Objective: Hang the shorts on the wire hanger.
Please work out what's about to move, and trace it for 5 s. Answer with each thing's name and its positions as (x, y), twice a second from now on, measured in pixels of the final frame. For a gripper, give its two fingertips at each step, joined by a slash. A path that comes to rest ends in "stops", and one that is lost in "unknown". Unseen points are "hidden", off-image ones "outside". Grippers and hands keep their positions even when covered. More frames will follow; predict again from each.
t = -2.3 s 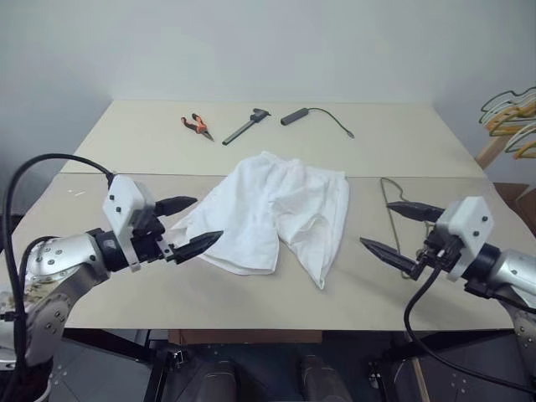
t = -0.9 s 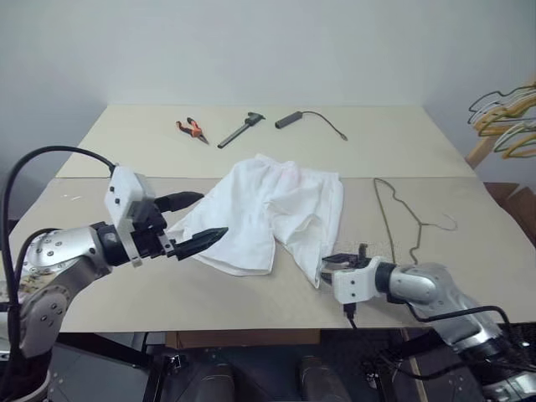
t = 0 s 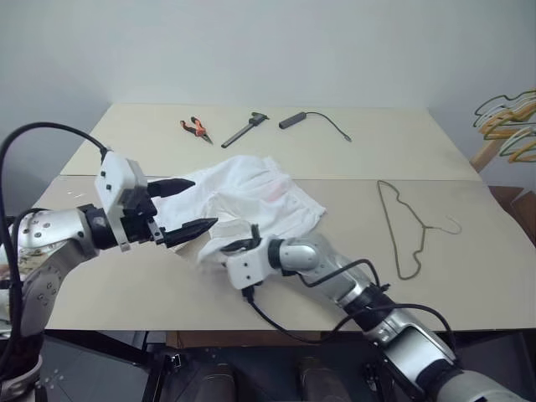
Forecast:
white shorts: (236, 210) (233, 213) (226, 213) (223, 214) (229, 217) (239, 223) (234, 223) (231, 224) (237, 220) (245, 229) (240, 234)
olive green wire hanger: (409, 229) (405, 227) (398, 224) (397, 224) (403, 225) (410, 226) (409, 224) (402, 220) (399, 219) stops
left gripper: (196, 183)/(219, 219) (203, 196)/(222, 234) (203, 200)/(220, 239) (199, 202)/(218, 241) (203, 212)/(218, 252) (213, 229)/(221, 269) (233, 219)/(233, 249) (233, 232)/(231, 241) (178, 212)/(177, 216) (167, 214)/(163, 229) (178, 212)/(170, 256)
right gripper: (219, 249)/(222, 260) (286, 217)/(293, 245) (299, 195)/(307, 223) (296, 203)/(300, 216) (303, 217)/(305, 223) (317, 231)/(318, 236) (315, 228)/(315, 233) (314, 227)/(315, 232) (329, 219)/(329, 224) (336, 229)/(336, 234) (330, 232)/(330, 237)

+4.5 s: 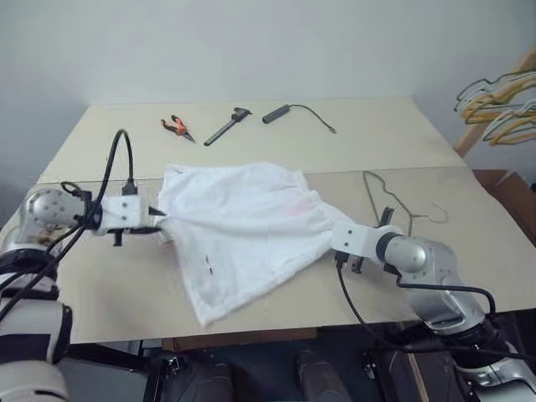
white shorts: (245, 229) (240, 234) (236, 234) (232, 234) (229, 228) (227, 205) (220, 199) (216, 206) (219, 205) (224, 207) (227, 219)
left gripper: (167, 214)/(163, 229) (178, 212)/(170, 256) (210, 251)/(205, 292) (228, 283)/(225, 318) (209, 287)/(207, 301) (187, 246)/(186, 252) (166, 239)/(165, 244) (167, 248)/(159, 273) (173, 237)/(166, 266) (171, 245)/(169, 257) (163, 265)/(162, 274)
right gripper: (336, 229)/(336, 234) (330, 232)/(330, 237) (328, 232)/(328, 237) (327, 232)/(327, 237) (322, 227)/(322, 232) (309, 222)/(309, 227) (299, 228)/(299, 233) (297, 233)/(297, 238) (297, 233)/(297, 238) (304, 235)/(304, 240) (320, 241)/(320, 247)

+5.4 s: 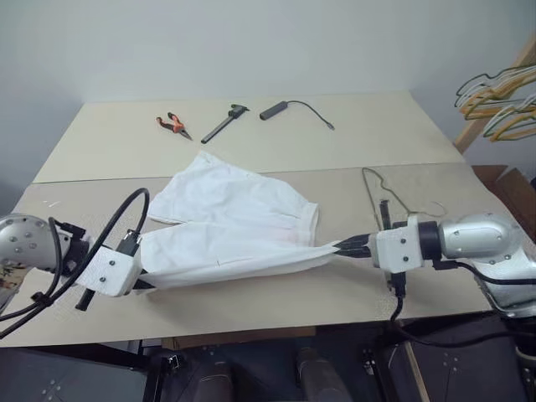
white shorts: (229, 228) (231, 239) (235, 236) (238, 101) (261, 131) (243, 186) (227, 230) (228, 251) (230, 256) (229, 260) (228, 265)
olive green wire hanger: (395, 214) (396, 214) (393, 215) (386, 211) (369, 209) (367, 210) (381, 215) (397, 221) (404, 223) (407, 223) (410, 223)
left gripper: (157, 282)/(156, 287) (180, 324)/(179, 329) (184, 305)/(182, 310) (161, 65)/(161, 71) (187, 97)/(187, 102) (179, 216)/(178, 222) (174, 309)/(173, 315) (176, 331)/(168, 352) (191, 295)/(184, 328) (215, 245)/(218, 282) (240, 194)/(252, 235)
right gripper: (332, 246)/(333, 252) (333, 238)/(336, 244) (342, 246)/(343, 251) (339, 56)/(340, 61) (346, 111)/(345, 117) (324, 193)/(326, 199) (317, 244)/(320, 249) (333, 262)/(334, 275) (356, 262)/(356, 277) (380, 258)/(380, 269) (404, 255)/(405, 260)

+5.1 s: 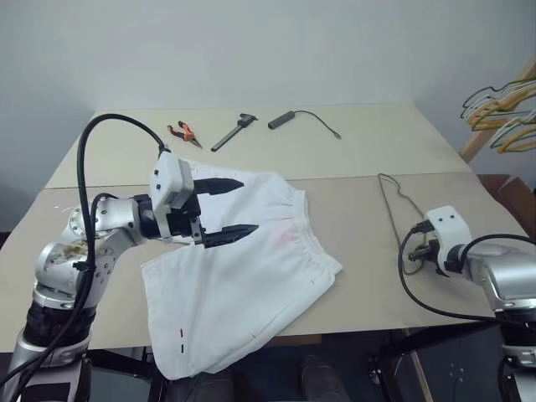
white shorts: (228, 265) (220, 267) (209, 271) (204, 274) (203, 275) (203, 275) (207, 273) (211, 271) (211, 271) (211, 271) (218, 268)
olive green wire hanger: (410, 223) (369, 187) (325, 165) (310, 163) (304, 160) (298, 172) (302, 190) (310, 204) (313, 203) (342, 208) (356, 224)
left gripper: (245, 184)/(259, 226) (244, 157)/(261, 196) (246, 164)/(261, 195) (258, 191)/(265, 208) (263, 199)/(265, 206) (254, 203)/(254, 207) (251, 210)/(251, 214) (255, 218)/(255, 222) (253, 207)/(253, 222) (225, 187)/(233, 218) (215, 195)/(223, 235)
right gripper: (409, 254)/(410, 259) (399, 208)/(399, 213) (379, 162)/(377, 168) (370, 152)/(368, 159) (367, 152)/(363, 161) (371, 153)/(357, 183) (364, 175)/(351, 215) (348, 210)/(344, 240) (351, 225)/(349, 240) (370, 250)/(369, 253) (374, 272)/(373, 275)

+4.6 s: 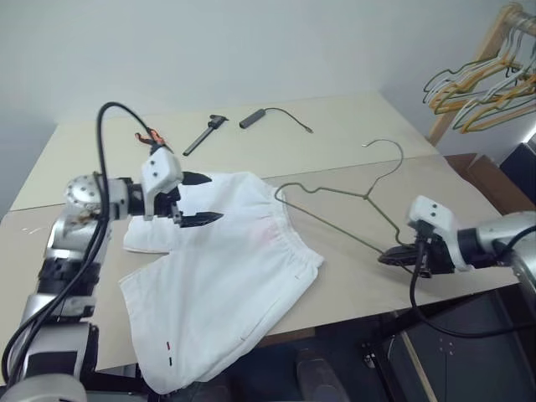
white shorts: (211, 271) (219, 267) (228, 264) (233, 262) (237, 260) (239, 260) (230, 262) stops
olive green wire hanger: (355, 211) (356, 227) (367, 238) (381, 250) (360, 238) (371, 268) (361, 255) (370, 243) (377, 230) (380, 228) (379, 224)
left gripper: (212, 180)/(224, 215) (215, 199)/(222, 240) (217, 209)/(222, 252) (216, 214)/(222, 255) (215, 216)/(221, 259) (212, 219)/(218, 261) stops
right gripper: (379, 257)/(378, 260) (373, 276)/(372, 279) (380, 289)/(379, 292) (398, 303)/(397, 307) (376, 281)/(375, 285) (395, 317)/(394, 321) (374, 303)/(373, 306) (381, 289)/(381, 292) (384, 274)/(384, 278) stops

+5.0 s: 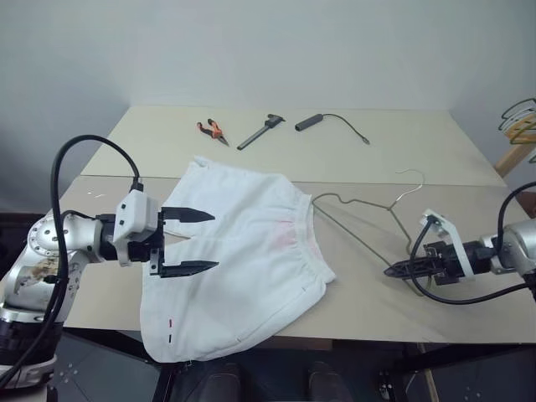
white shorts: (232, 261) (232, 261) (232, 261) (232, 261) (234, 260) (237, 259) (240, 256) (239, 248) (232, 241) (222, 249) (210, 256)
olive green wire hanger: (379, 224) (371, 230) (367, 231) (363, 232) (352, 231) (333, 221) (331, 209) (327, 180) (306, 151) (275, 155) (249, 160)
left gripper: (215, 219)/(219, 263) (215, 219)/(219, 263) (215, 221)/(218, 266) (215, 222)/(217, 269) (212, 225)/(214, 272) (210, 226)/(213, 273) (213, 223)/(216, 270) (210, 208)/(214, 255) (201, 179)/(206, 226) (195, 160)/(200, 209) (188, 149)/(198, 192)
right gripper: (384, 271)/(384, 274) (377, 276)/(377, 279) (374, 276)/(374, 279) (370, 276)/(370, 279) (362, 275)/(362, 278) (342, 261)/(342, 265) (335, 249)/(335, 253) (335, 226)/(335, 229) (328, 200)/(327, 204) (311, 198)/(311, 202) (298, 196)/(297, 200)

